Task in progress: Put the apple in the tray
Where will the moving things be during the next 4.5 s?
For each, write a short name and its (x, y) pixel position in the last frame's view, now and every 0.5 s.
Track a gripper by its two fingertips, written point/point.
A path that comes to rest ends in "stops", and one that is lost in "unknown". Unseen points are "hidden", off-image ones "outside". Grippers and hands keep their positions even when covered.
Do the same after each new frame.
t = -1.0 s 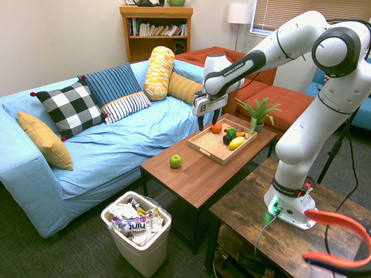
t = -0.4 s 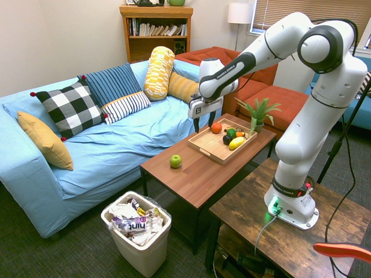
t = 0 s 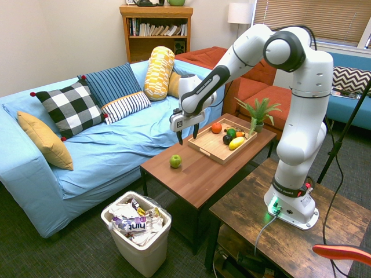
green apple: (176, 161) (176, 161) (176, 161) (176, 161) (175, 160) (175, 155) (192, 144) (210, 135) (216, 144) (213, 145)
robot gripper: (181, 145)/(195, 138) (175, 156)/(189, 149) (172, 161)/(185, 155) (170, 164)/(183, 157) (170, 165)/(183, 159) (170, 159)/(181, 153) (188, 148)/(199, 143) (205, 138)/(216, 134) (211, 146)/(223, 142) (209, 147)/(220, 144)

